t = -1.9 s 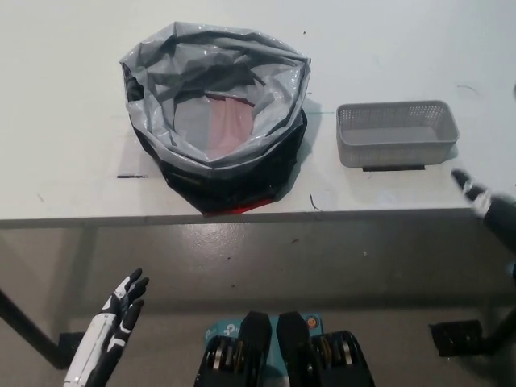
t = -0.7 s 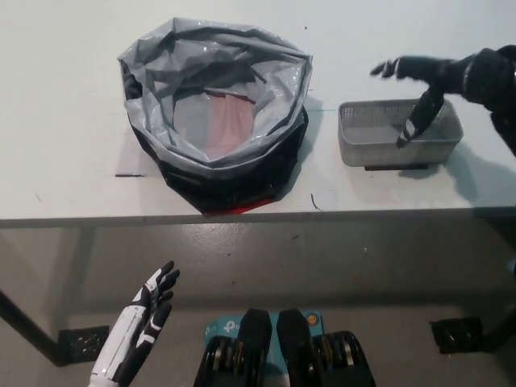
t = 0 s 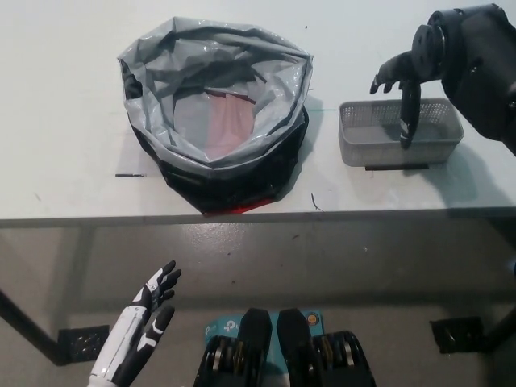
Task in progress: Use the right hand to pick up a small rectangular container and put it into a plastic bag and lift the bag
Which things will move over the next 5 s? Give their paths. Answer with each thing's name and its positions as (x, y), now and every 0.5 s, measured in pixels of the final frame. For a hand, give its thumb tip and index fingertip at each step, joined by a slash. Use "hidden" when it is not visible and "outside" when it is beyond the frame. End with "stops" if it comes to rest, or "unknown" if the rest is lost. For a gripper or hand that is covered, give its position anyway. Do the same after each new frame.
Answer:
small gray rectangular basket: (400, 133) (400, 133) (400, 133) (398, 129) (395, 123) (397, 115) (401, 97) (413, 15) hidden hidden (192, 31)
left robot hand: (173, 307)/(174, 261) (174, 309)/(173, 261) (173, 309)/(173, 261) (172, 308)/(172, 261) (172, 306)/(171, 258) (172, 303)/(172, 255) (172, 297)/(172, 250) (171, 295)/(171, 247) (172, 298)/(172, 250) (173, 305)/(175, 257) (173, 310)/(177, 261)
right robot hand: (405, 148)/(371, 93) (403, 144)/(369, 90) (411, 150)/(381, 94) (407, 155)/(381, 101) (394, 159)/(374, 105) (379, 148)/(369, 99) (375, 128)/(373, 80) (376, 22)/(389, 11) outside (253, 5)/(263, 0) (129, 23)/(165, 0)

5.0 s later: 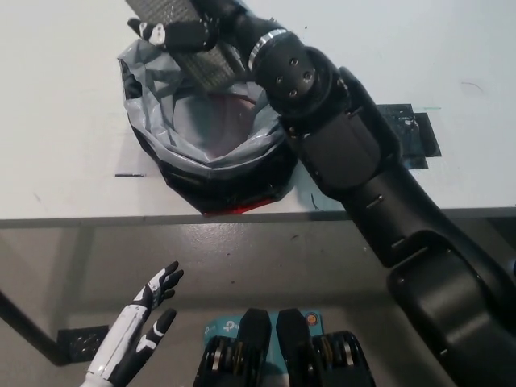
small gray rectangular basket: (192, 31) (202, 44) (231, 59) (220, 101) (218, 110) stops
left robot hand: (173, 310)/(177, 261) (179, 306)/(181, 257) (181, 297)/(183, 247) (185, 288)/(187, 238) (188, 281)/(190, 230) (189, 282)/(190, 231) (188, 293)/(188, 242) (187, 298)/(187, 249) (185, 300)/(186, 251) stops
right robot hand: (129, 23)/(165, 0) (160, 59)/(182, 0) (199, 84)/(190, 10) (210, 101)/(192, 29) (213, 106)/(192, 33) (235, 31)/(242, 7) (280, 38)/(299, 0) (282, 81)/(296, 10) (281, 106)/(294, 35) (284, 97)/(306, 27) (279, 81)/(311, 21)

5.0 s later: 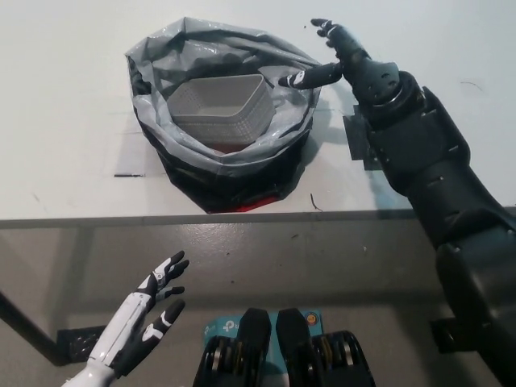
small gray rectangular basket: (221, 110) (218, 112) (218, 113) (229, 99) (244, 90) hidden hidden hidden hidden hidden hidden
black and gray plastic bag: (223, 114) (221, 115) (219, 116) (234, 109) (248, 99) (237, 29) (229, 6) (225, 13) (203, 52) (205, 64) (211, 89)
left robot hand: (183, 301)/(183, 252) (181, 300)/(183, 251) (184, 301)/(185, 250) (190, 298)/(185, 246) (192, 297)/(185, 243) (192, 295)/(186, 243) (192, 295)/(187, 242) (195, 294)/(188, 240) (199, 289)/(191, 234) (200, 289)/(192, 234) (201, 288)/(195, 232)
right robot hand: (279, 81)/(311, 21) (270, 114)/(309, 70) (280, 102)/(311, 69) (305, 55)/(324, 47) (312, 28)/(331, 25) outside outside outside outside outside (219, 13)/(246, 3)

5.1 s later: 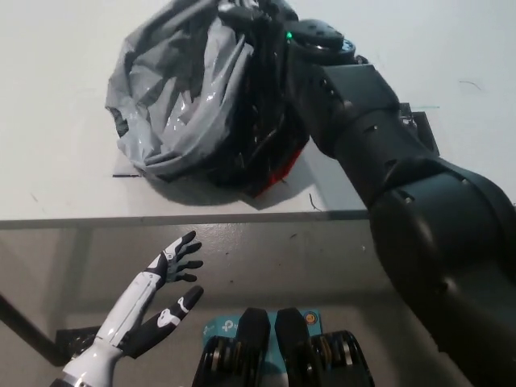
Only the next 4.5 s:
small gray rectangular basket: hidden (232, 115) (239, 112) (246, 110) stops
black and gray plastic bag: (212, 95) (232, 95) (237, 91) (245, 90) stops
left robot hand: (202, 287)/(195, 231) (206, 297)/(198, 239) (204, 296)/(197, 239) (205, 296)/(197, 239) (204, 292)/(197, 237) (201, 275)/(199, 223) (197, 254)/(199, 205) (197, 240)/(198, 191) (190, 271)/(187, 225) (184, 297)/(180, 250)
right robot hand: (219, 13)/(246, 3) (252, 48)/(284, 6) (264, 38)/(288, 0) (280, 34)/(299, 0) (304, 7)/(330, 0) (360, 21)/(401, 0) (404, 96)/(457, 30) (391, 206)/(449, 104) (378, 271)/(457, 158) (381, 307)/(445, 211)

